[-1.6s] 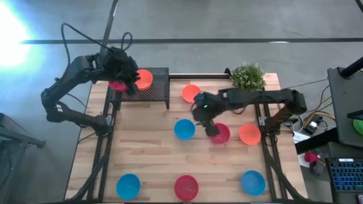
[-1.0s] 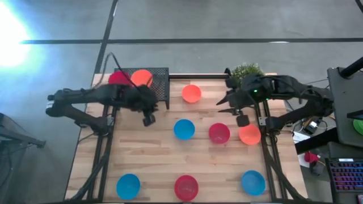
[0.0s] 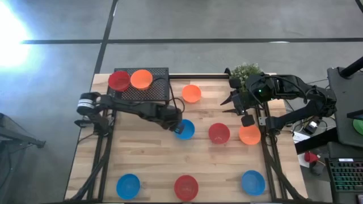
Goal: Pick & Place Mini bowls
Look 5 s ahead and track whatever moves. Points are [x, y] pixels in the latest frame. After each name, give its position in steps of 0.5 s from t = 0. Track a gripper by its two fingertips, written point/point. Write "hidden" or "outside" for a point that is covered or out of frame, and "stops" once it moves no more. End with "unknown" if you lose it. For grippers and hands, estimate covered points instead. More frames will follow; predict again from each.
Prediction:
blue mini bowl: [184, 129] [185, 130] [185, 128] [183, 119] [179, 109] [172, 95] [164, 82] [163, 79] stops
robot's left gripper: [173, 126]/[176, 127] [177, 126]/[179, 127] [176, 126]/[178, 127] [181, 126]/[181, 126] [167, 98]/[167, 98] [157, 75]/[157, 75] [158, 69]/[158, 69] stops

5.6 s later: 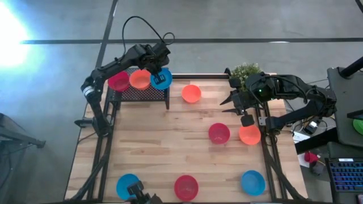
robot's left gripper: [157, 69]/[157, 69] [157, 69]/[158, 71] [157, 68]/[158, 71] [157, 78]/[158, 81] [154, 79]/[155, 82] [152, 76]/[153, 80] [150, 74]/[152, 77] [142, 88]/[144, 92] [138, 130]/[140, 133] [131, 157]/[131, 161] [133, 170]/[132, 174]

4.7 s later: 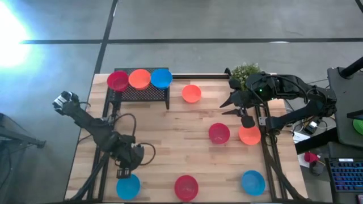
blue mini bowl: [128, 186] [128, 186] [128, 186] [128, 187] [132, 192] [155, 147] [163, 93] [162, 81] [162, 74] stops
robot's left gripper: [132, 161]/[132, 165] [134, 174]/[133, 178] [131, 175]/[130, 178] [131, 175]/[130, 176] [135, 182]/[135, 182] [151, 140]/[151, 140] [155, 90]/[155, 90] [152, 70]/[152, 71] stops

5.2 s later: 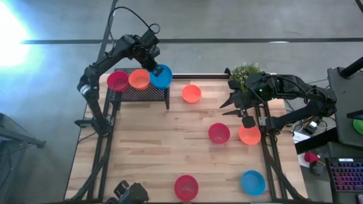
robot's left gripper: [154, 69]/[154, 69] [152, 68]/[155, 70] [153, 62]/[156, 64] [153, 69]/[154, 69] [155, 65]/[155, 65] [156, 77]/[156, 77] [158, 99]/[158, 99] [158, 103]/[158, 103] [155, 102]/[155, 102] stops
robot's right gripper: [222, 115]/[220, 109] [222, 115]/[220, 109] [222, 115]/[220, 109] [222, 115]/[220, 109] [222, 115]/[220, 109] [220, 105]/[220, 99] [214, 102]/[216, 97] [207, 94]/[210, 91] [198, 93]/[202, 91] [199, 96]/[202, 95] [199, 96]/[199, 96]

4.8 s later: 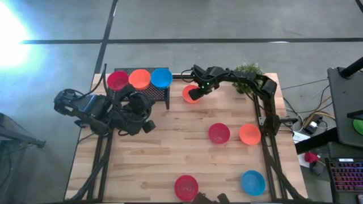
orange mini bowl: [192, 94] [193, 98] [197, 86] [192, 91] [188, 86] [185, 87] [184, 86] [184, 86] [181, 87] [164, 82] [145, 74]
robot's left gripper: [154, 102]/[154, 102] [154, 103]/[154, 103] [154, 101]/[154, 102] [160, 96]/[163, 101] [169, 87]/[172, 90] [172, 83]/[176, 87] [170, 78]/[174, 81] [174, 81]/[174, 81] [172, 80]/[172, 80] [148, 66]/[148, 66] [130, 65]/[130, 65]
robot's right gripper: [198, 96]/[201, 95] [199, 94]/[199, 94] [205, 81]/[205, 81] [200, 83]/[200, 83] [197, 79]/[197, 79] [193, 78]/[193, 78] [192, 78]/[192, 78] [192, 78]/[192, 78] [192, 82]/[195, 77] [203, 81]/[207, 73] [202, 92]/[204, 83]

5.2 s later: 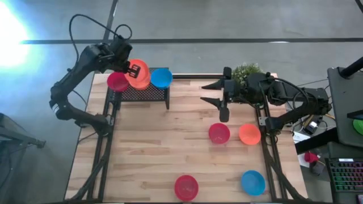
orange mini bowl: [137, 71] [138, 75] [140, 78] stops
robot's left gripper: [128, 67]/[128, 67] [131, 69]/[131, 69] [132, 73]/[132, 73] [132, 72]/[133, 73] [130, 66]/[134, 68] [130, 70]/[130, 71] [131, 71]/[131, 71] [134, 69]/[134, 69] [144, 84]/[144, 84] [149, 87]/[149, 87] [149, 87]/[149, 87]
robot's right gripper: [201, 97]/[202, 88] [201, 97]/[202, 88] [201, 97]/[202, 88] [201, 97]/[202, 88] [201, 97]/[202, 88] [201, 97]/[202, 88] [201, 97]/[202, 88] [206, 95]/[207, 89] [223, 106]/[223, 106] [231, 113]/[232, 113] [226, 120]/[228, 116]

